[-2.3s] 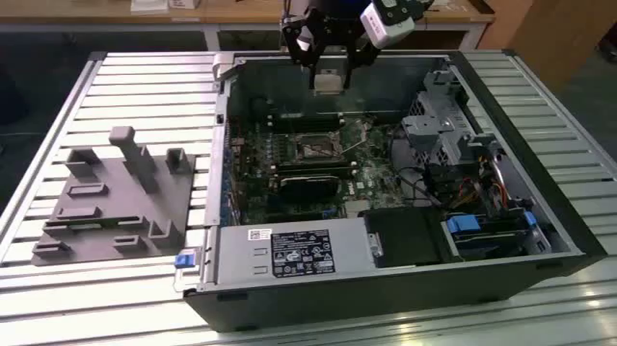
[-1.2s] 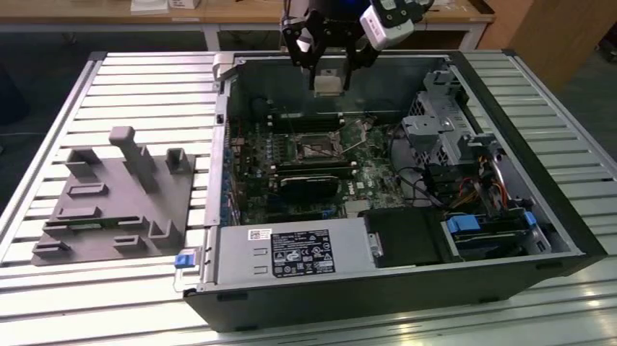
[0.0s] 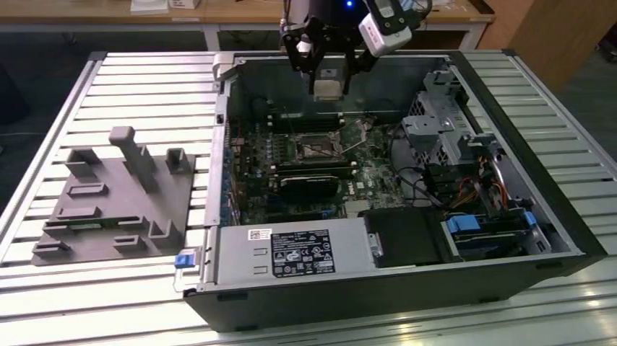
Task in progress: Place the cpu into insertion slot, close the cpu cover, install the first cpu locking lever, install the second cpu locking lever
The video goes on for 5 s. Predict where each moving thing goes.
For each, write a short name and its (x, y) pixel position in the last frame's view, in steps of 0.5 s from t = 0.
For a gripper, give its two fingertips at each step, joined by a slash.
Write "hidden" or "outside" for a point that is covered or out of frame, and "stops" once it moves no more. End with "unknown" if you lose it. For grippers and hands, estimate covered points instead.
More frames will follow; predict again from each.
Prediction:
silver cpu: (328, 90) (328, 92) (327, 93) (327, 95) (327, 98) (326, 101) (326, 104) (326, 107) (325, 109) (325, 112) (324, 114)
gripper: (341, 97)/(313, 98) (341, 99)/(313, 99) (341, 101)/(313, 101) (340, 103)/(313, 103) (340, 105)/(313, 106) (339, 108)/(312, 108) (339, 111)/(312, 111) (339, 114)/(312, 114) (338, 116)/(312, 116) stops

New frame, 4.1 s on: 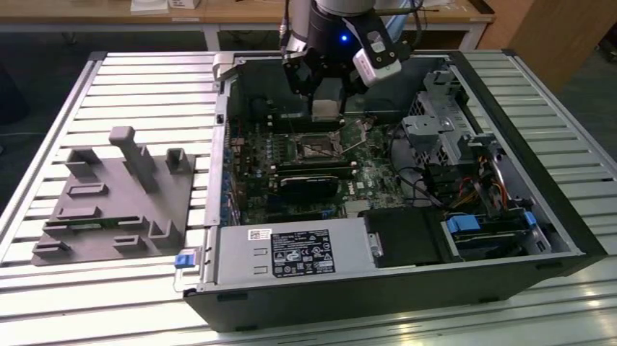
silver cpu: (325, 110) (325, 112) (324, 115) (324, 117) (325, 118) (325, 119) (326, 119) stops
gripper: (338, 116)/(312, 117) (338, 119)/(312, 119) (337, 121)/(311, 122) (337, 123)/(311, 124) (337, 124)/(312, 125) (338, 126)/(313, 126) stops

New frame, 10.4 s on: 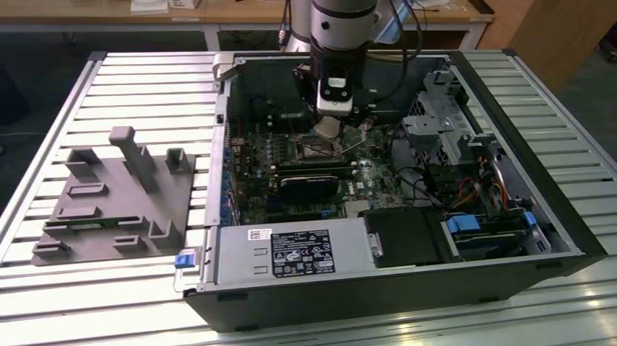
gripper: (341, 139)/(320, 128) (342, 140)/(322, 128) (342, 141)/(323, 128) (341, 143)/(325, 128) (341, 144)/(326, 128) (341, 145)/(328, 128) (340, 146)/(329, 129) (340, 147)/(331, 130) stops

